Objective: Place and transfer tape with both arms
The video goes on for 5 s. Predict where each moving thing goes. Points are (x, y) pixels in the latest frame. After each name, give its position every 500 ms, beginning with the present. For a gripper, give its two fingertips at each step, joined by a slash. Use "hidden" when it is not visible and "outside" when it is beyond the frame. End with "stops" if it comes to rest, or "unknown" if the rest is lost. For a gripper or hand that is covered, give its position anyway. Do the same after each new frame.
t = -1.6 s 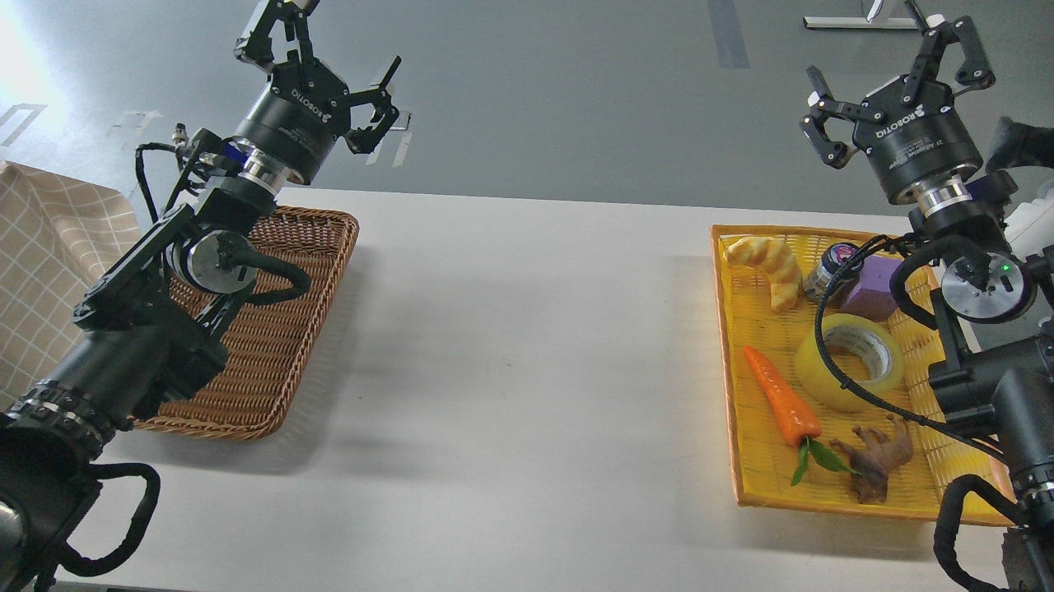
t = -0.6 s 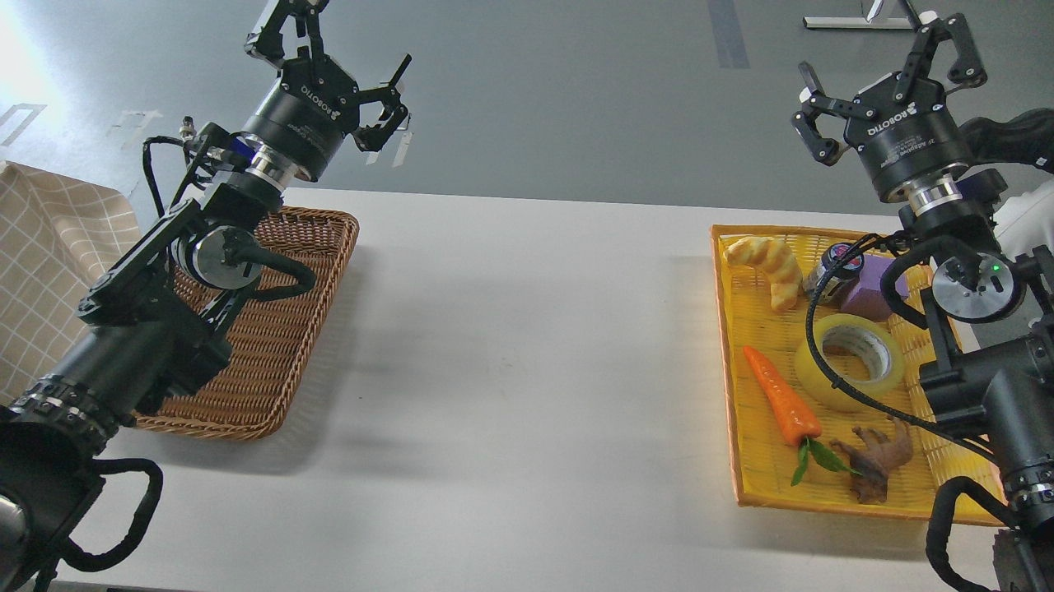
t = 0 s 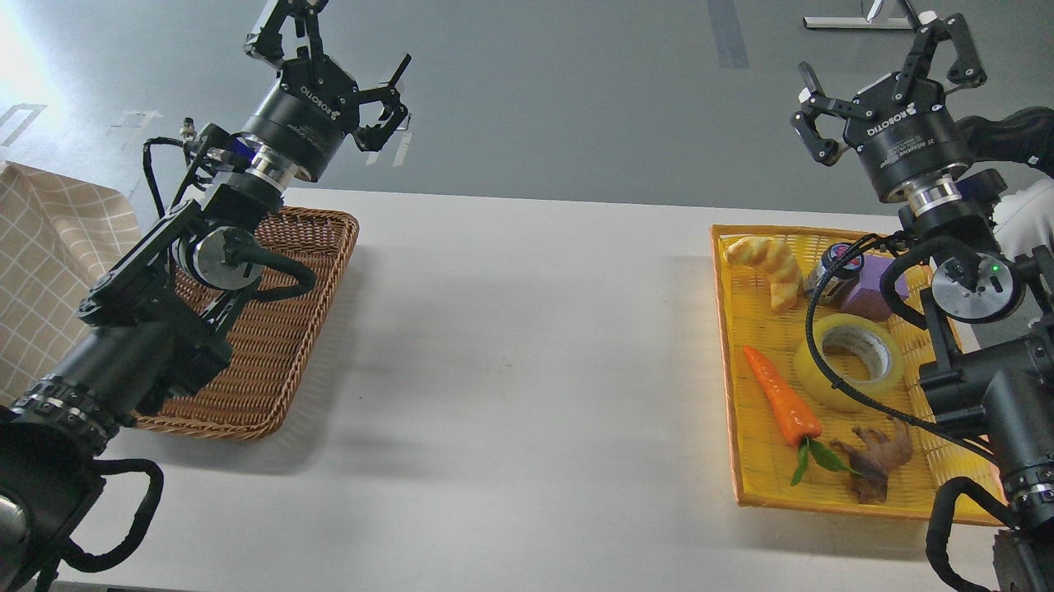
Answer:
robot's right gripper: outside/(811, 59) outside/(812, 56) outside/(813, 54) outside/(829, 66) (822, 43)/(815, 116) (799, 146)/(836, 184) (817, 247)/(877, 250) (851, 324)/(916, 314) (873, 326)/(939, 313) (860, 334)/(919, 322) (848, 347)/(892, 338)

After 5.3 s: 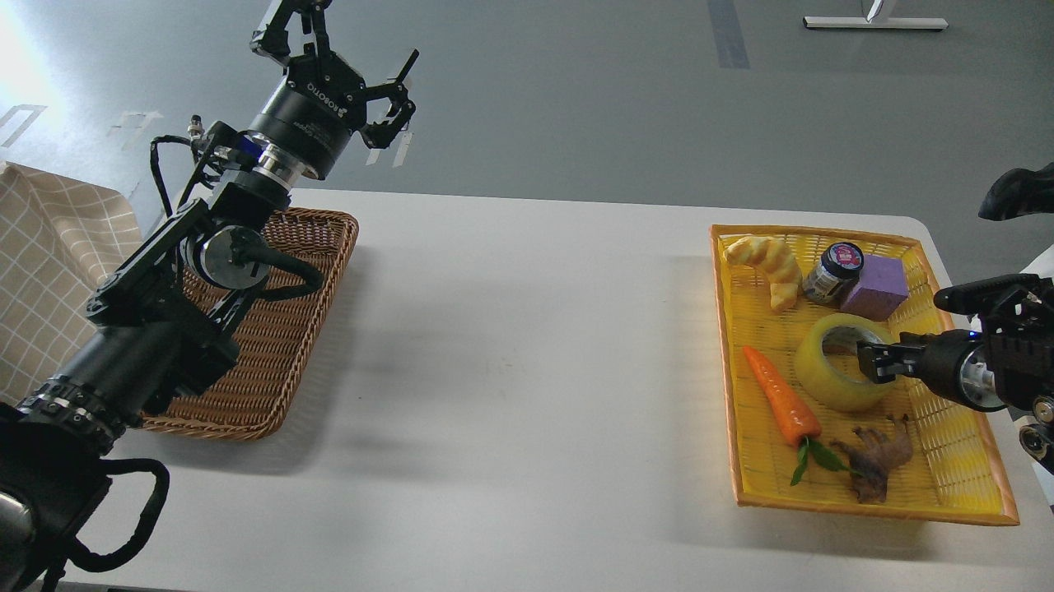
yellow tape roll: (846, 362) (837, 357) (804, 300) (761, 225) (683, 185) (590, 252) (539, 306) (533, 331) (544, 348) (551, 350) (553, 350)
robot's left gripper: outside/(406, 47) outside/(405, 47) outside/(406, 42) outside/(405, 40) outside/(401, 32) stops
robot's right gripper: (859, 349)/(893, 343) (865, 343)/(865, 343) (865, 311)/(865, 311) (854, 216)/(854, 216) (707, 162)/(707, 162) (585, 233)/(585, 233) (557, 288)/(557, 288) (546, 314)/(546, 314) (563, 326)/(563, 326) (548, 341)/(590, 307) (519, 323)/(568, 288)

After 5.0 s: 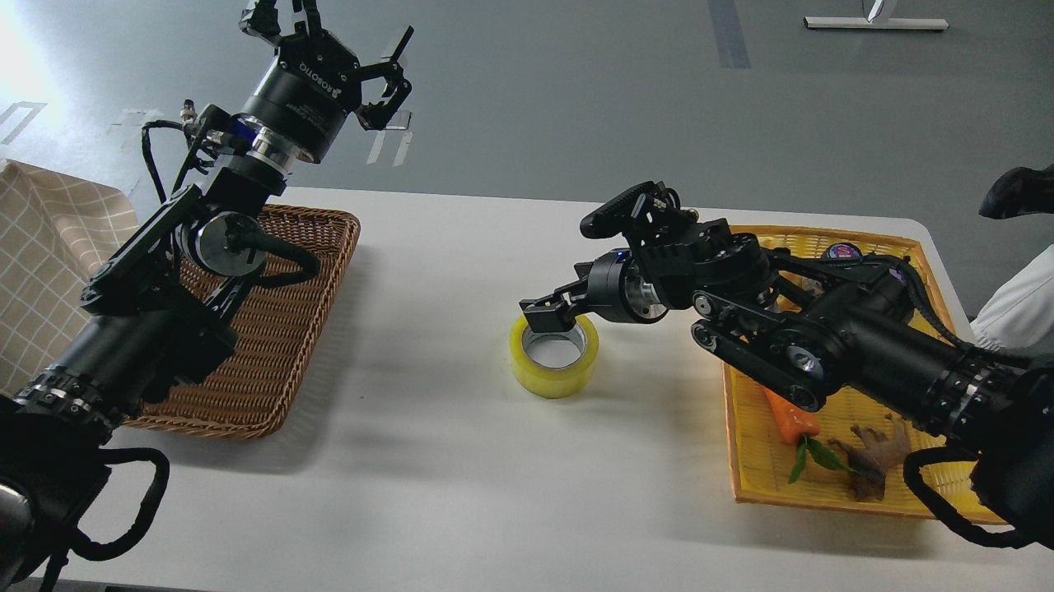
robot's left gripper: outside/(402, 25) outside/(401, 27) outside/(401, 30) outside/(402, 30) outside/(388, 28) outside/(393, 38) outside/(430, 41) (494, 15)/(473, 59) (537, 136)/(496, 140) (525, 241)/(475, 214) (539, 261)/(485, 232)
robot's right gripper: (520, 317)/(571, 283) (595, 205)/(649, 196) (724, 50)/(737, 102) outside/(864, 12) outside outside outside/(832, 8) outside/(834, 31) outside/(838, 31) outside/(841, 27) outside/(840, 22)

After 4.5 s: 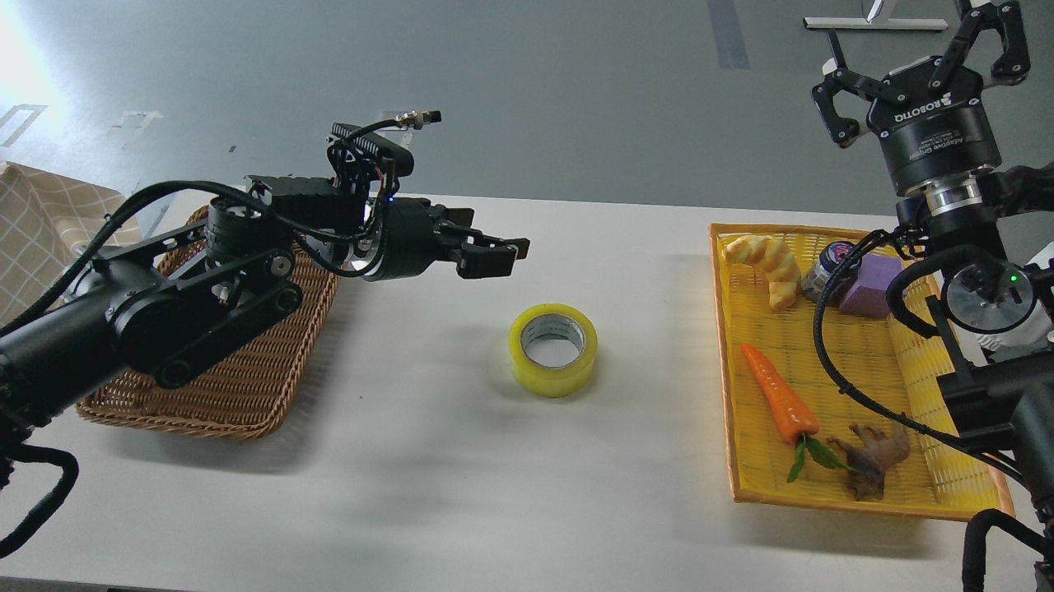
yellow tape roll: (553, 350) (553, 350) (553, 350) (553, 350) (553, 350) (553, 350) (557, 353) (562, 327) (477, 216) (339, 190) (259, 256)
robot's left gripper: (526, 248)/(475, 221) (544, 266)/(491, 236) (558, 310)/(506, 280) (569, 318)/(517, 290) (568, 330)/(517, 304) (559, 331)/(510, 307) (539, 327)/(532, 324) (548, 314)/(548, 314) (468, 192)/(468, 192) (305, 162)/(305, 162) (218, 247)/(218, 247)
robot's right gripper: outside/(841, 26) outside/(839, 24) outside/(837, 31) outside/(831, 35) outside/(829, 36) outside/(827, 36) outside/(824, 37) outside/(819, 38) outside/(821, 30) outside/(820, 37) outside/(816, 40)

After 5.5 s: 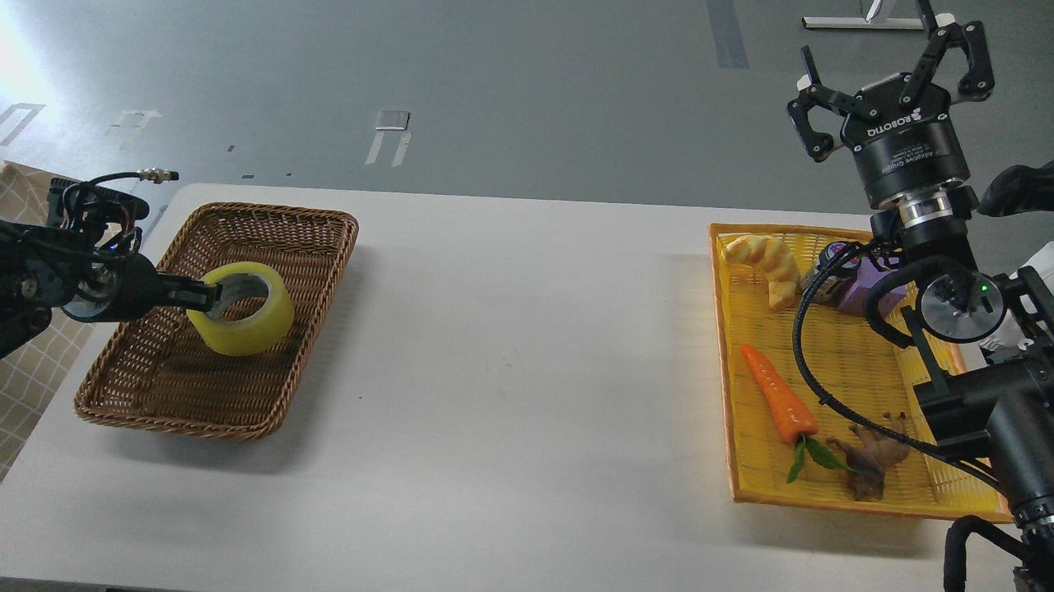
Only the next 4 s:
yellow tape roll: (240, 309) (232, 319) stops
robot's left gripper: (211, 289)/(211, 289) (203, 301)/(203, 301) (209, 305)/(183, 301) (215, 299)/(167, 294) (249, 120)/(203, 130) outside/(323, 56) outside/(386, 7) outside/(406, 10) outside/(390, 21)
robot's right gripper: outside/(814, 44) outside/(811, 47) outside/(810, 46) outside/(811, 45) outside/(812, 44) outside/(815, 38) outside/(840, 24) outside/(837, 4) outside/(808, 9)

